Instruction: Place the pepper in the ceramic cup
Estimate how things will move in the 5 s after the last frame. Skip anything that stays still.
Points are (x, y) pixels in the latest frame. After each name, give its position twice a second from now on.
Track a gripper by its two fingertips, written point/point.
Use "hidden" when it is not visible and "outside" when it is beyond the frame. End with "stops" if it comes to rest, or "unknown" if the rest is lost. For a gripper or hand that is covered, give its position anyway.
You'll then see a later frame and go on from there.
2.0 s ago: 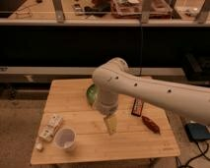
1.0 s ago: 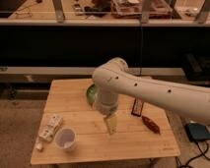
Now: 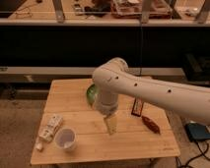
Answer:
robot's right gripper: (110, 132)/(94, 110) (118, 129)/(105, 107) (151, 133)/(144, 107) (161, 139)/(155, 111) (159, 141)/(154, 115) (156, 142)/(154, 118) (156, 137)/(155, 115) (156, 137)/(154, 115) (153, 135)/(151, 114) (150, 131)/(150, 111) (150, 131)/(150, 111)

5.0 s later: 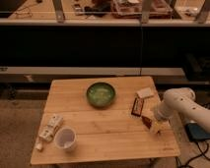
dark red pepper: (151, 125) (151, 125) (151, 125) (151, 125) (151, 125) (149, 127) (149, 127) (145, 124) (138, 120) (132, 118) (117, 111)
robot's right gripper: (150, 131)/(150, 111) (150, 132)/(150, 112) (151, 133)/(152, 114) (151, 135)/(153, 116) (150, 135)/(152, 118) (150, 130)/(150, 124) (151, 127)/(151, 125) (147, 124)/(147, 122) (138, 119)/(137, 117) (138, 119)/(137, 117) (119, 108)/(118, 106)

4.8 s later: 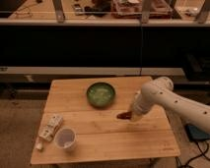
dark red pepper: (127, 116) (103, 104) (85, 104) (70, 110) (67, 111) (63, 118) (63, 120) (63, 121) (59, 127) (59, 130) (64, 131)
robot's right gripper: (130, 114)/(130, 113) (106, 101)/(105, 99) (89, 100)/(88, 99) (73, 104)/(71, 103) (72, 104)/(70, 103) (66, 111)/(65, 110) (64, 117)/(63, 116) (65, 115)/(63, 114) (60, 119)/(59, 119) (59, 123)/(57, 123) (65, 124)/(60, 123)

